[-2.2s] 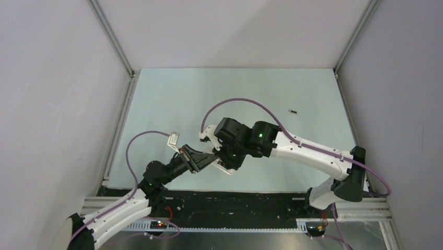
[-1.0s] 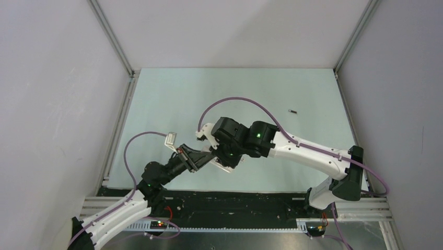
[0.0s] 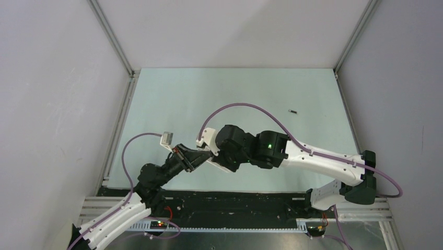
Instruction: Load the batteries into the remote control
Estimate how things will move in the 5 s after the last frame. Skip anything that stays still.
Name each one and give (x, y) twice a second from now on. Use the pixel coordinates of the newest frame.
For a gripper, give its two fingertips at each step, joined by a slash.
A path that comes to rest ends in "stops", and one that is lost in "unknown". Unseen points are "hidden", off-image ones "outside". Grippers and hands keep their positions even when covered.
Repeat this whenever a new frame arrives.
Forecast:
robot's right gripper: (221, 163)/(221, 163) (220, 163)/(220, 163) (218, 160)/(218, 160) (217, 162)/(217, 162) (211, 162)/(212, 159) (212, 159)/(212, 159) (215, 158)/(215, 157) (220, 154)/(221, 154) (221, 162)/(221, 161) stops

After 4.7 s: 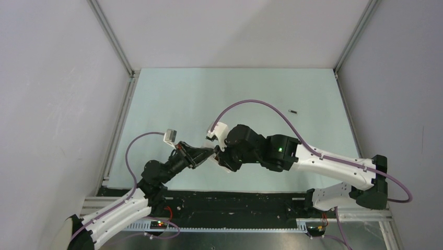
robot's right gripper: (220, 162)/(221, 160) (219, 163)/(222, 159) (216, 161)/(220, 154) (225, 150)/(226, 148) (233, 163)/(233, 163) (230, 165)/(230, 165) (229, 168)/(229, 168) (229, 169)/(229, 169) (229, 168)/(229, 168) stops

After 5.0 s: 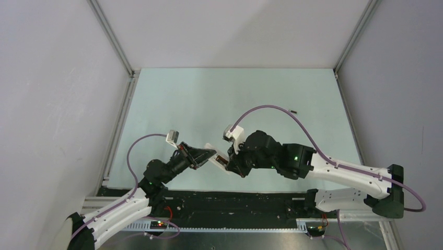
small black battery: (224, 161) (223, 160) (222, 160) (221, 160) (221, 160) (222, 161) (223, 165) (221, 168) (219, 170) (218, 170) (219, 164)
robot's left gripper: (216, 151)/(216, 150) (216, 150)/(215, 149) (215, 150)/(215, 149) (215, 150)/(214, 150) (215, 151)/(214, 151) (215, 151)/(215, 152) (217, 155)/(217, 156) (216, 157)/(216, 158) (212, 157)/(211, 159) (212, 156)/(211, 158) (214, 153)/(214, 154)
robot's right gripper: (226, 167)/(226, 167) (225, 166)/(225, 166) (225, 166)/(225, 166) (225, 165)/(225, 165) (225, 166)/(225, 166) (225, 166)/(225, 166) (222, 163)/(222, 163) (223, 165)/(223, 165) (222, 165)/(222, 165) (221, 164)/(222, 161) (217, 168)/(219, 163)

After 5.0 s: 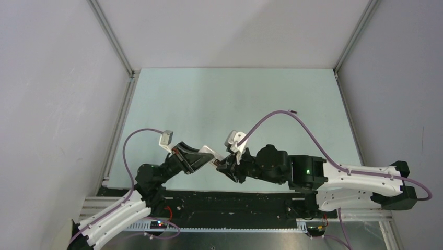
white remote control: (215, 160) (216, 160) (215, 162) (213, 164) (211, 157) (207, 154) (200, 155) (186, 148) (173, 148) (171, 149) (170, 151)
robot's left gripper: (214, 153)/(214, 154) (215, 153)/(215, 154) (215, 150)/(216, 151) (211, 156)/(214, 156) (211, 146)/(215, 146) (208, 145)/(211, 146) (202, 146)/(205, 148) (186, 133)/(190, 133) (170, 136)/(174, 136) (165, 140)/(169, 140) (166, 141)/(170, 142)
robot's right gripper: (217, 168)/(219, 163) (213, 168)/(216, 164) (227, 155)/(232, 152) (246, 153)/(253, 152) (246, 157)/(253, 156) (249, 157)/(256, 156) (252, 156)/(259, 156) (242, 162)/(251, 162) (209, 156)/(218, 157) (209, 159)/(217, 160) (211, 160)/(218, 161)

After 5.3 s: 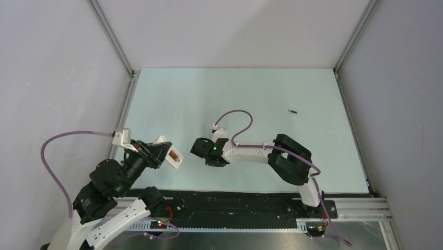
white remote control: (170, 152) (170, 152) (173, 153) (185, 158) (204, 163) (215, 158) (219, 159) (219, 159) (217, 156) stops
small black battery: hidden hidden hidden hidden hidden (254, 153) (252, 148) (246, 148) hidden hidden hidden
robot's left gripper: (166, 141)/(170, 142) (167, 141)/(170, 142) (169, 143)/(172, 143) (184, 148)/(186, 149) (200, 152)/(201, 152) (214, 147)/(215, 147) (219, 145)/(219, 145) (217, 150)/(217, 150) (212, 144)/(212, 144) stops
robot's right gripper: (212, 160)/(218, 161) (214, 161)/(217, 161) (218, 161)/(218, 161) (235, 160)/(235, 160) (257, 160)/(257, 160) (257, 156)/(257, 156) (258, 149)/(258, 149) (249, 149)/(249, 149) (234, 162)/(234, 162) (224, 162)/(224, 162) (222, 162)/(222, 162)

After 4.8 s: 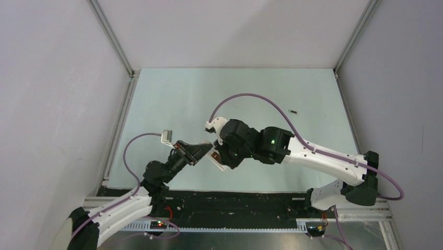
robot's right gripper: (222, 161)/(222, 161) (222, 161)/(222, 161) (219, 159)/(219, 159) (221, 160)/(221, 160) (220, 162)/(220, 162) (217, 164)/(219, 162) (213, 166)/(219, 159) (212, 165)/(221, 156) (217, 156)/(228, 145) (225, 151)/(237, 142) (220, 148)/(234, 139)

